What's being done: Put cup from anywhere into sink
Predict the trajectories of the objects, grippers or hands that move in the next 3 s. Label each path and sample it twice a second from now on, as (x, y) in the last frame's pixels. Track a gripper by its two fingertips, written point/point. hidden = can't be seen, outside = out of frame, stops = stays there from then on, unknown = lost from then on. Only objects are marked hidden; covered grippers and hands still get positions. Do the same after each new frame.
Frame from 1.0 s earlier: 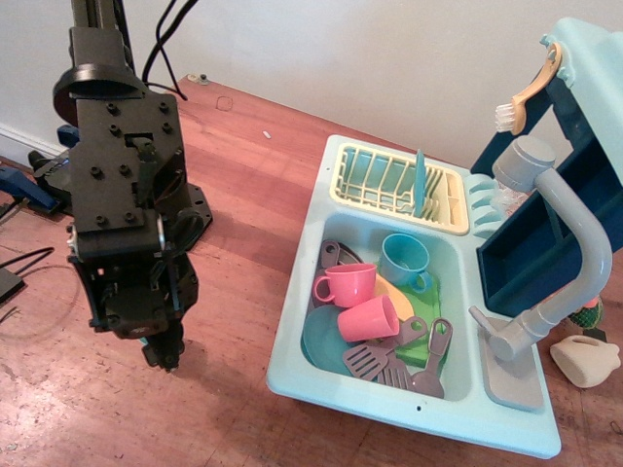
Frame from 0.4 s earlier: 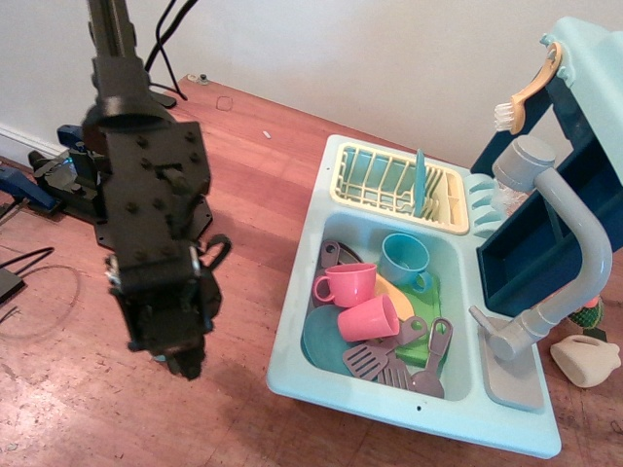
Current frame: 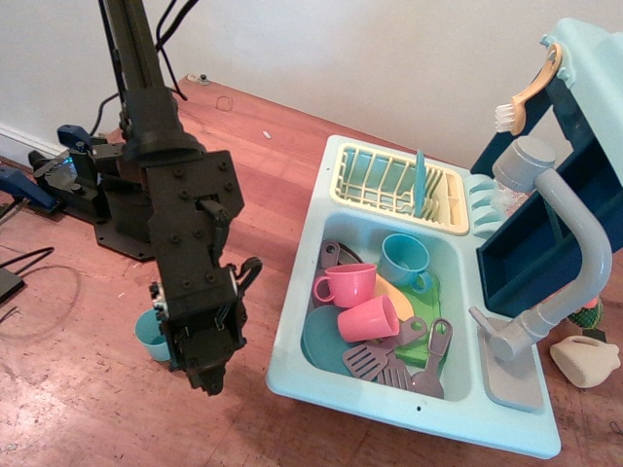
black robot gripper: (213, 393)/(201, 355) (176, 378)/(174, 336) (183, 382)/(177, 340) (193, 390)/(186, 352) (201, 371)/(195, 335) (211, 347)/(205, 311) (216, 332)/(210, 296)

